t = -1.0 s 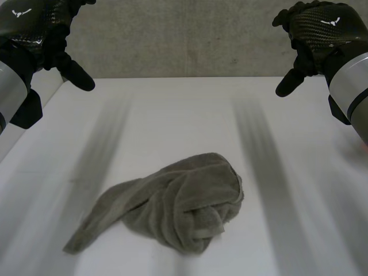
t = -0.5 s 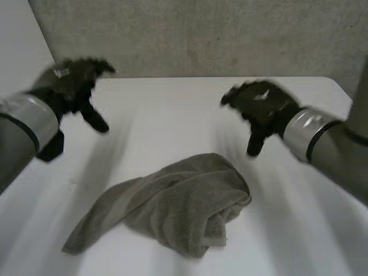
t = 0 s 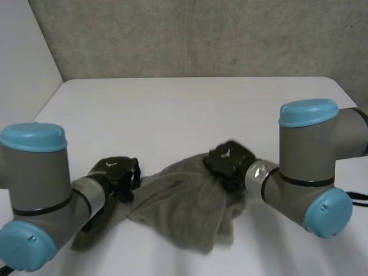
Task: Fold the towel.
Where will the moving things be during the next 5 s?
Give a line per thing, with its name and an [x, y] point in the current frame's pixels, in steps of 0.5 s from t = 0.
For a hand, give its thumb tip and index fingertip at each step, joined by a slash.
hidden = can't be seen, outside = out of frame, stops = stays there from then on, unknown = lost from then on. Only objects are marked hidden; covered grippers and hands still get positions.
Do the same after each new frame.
grey towel: [170, 203] [170, 127] [157, 173] [162, 174] [162, 157] [161, 114] [160, 72] [163, 148] [164, 165] [164, 167] [164, 170]
left robot hand: [129, 198]/[137, 183] [115, 130]/[125, 103] [127, 179]/[139, 141] [154, 155]/[165, 121] [151, 136]/[160, 123] [124, 92]/[134, 77] [97, 49]/[108, 32] [117, 172]/[132, 151] [114, 197]/[132, 172] [106, 197]/[126, 168] [98, 198]/[121, 164]
right robot hand: [228, 187]/[208, 168] [216, 109]/[192, 80] [224, 178]/[195, 137] [247, 180]/[232, 133] [244, 172]/[232, 130] [239, 124]/[226, 93] [233, 77]/[220, 56] [232, 170]/[213, 135] [236, 184]/[216, 151] [240, 178]/[221, 151] [245, 173]/[226, 151]

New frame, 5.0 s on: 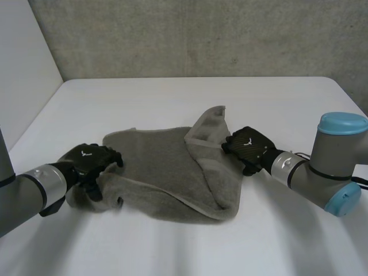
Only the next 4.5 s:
grey towel: [164, 170] [164, 169] [165, 168] [178, 168] [188, 174] [192, 174] [185, 87] [184, 121] [186, 152] [194, 168]
left robot hand: [98, 198]/[121, 164] [98, 196]/[121, 162] [95, 197]/[119, 162] [90, 191]/[102, 178] [84, 193]/[101, 167] [86, 190]/[98, 171] [60, 82]/[67, 69] [70, 132]/[79, 119] [63, 172]/[76, 157] [63, 185]/[76, 169]
right robot hand: [245, 173]/[226, 151] [245, 164]/[229, 147] [252, 151]/[241, 139] [297, 160]/[288, 151] [319, 192]/[307, 182] [321, 190]/[310, 180] [322, 70]/[314, 61] [299, 144]/[290, 133] [311, 184]/[301, 174] [341, 182]/[331, 172]

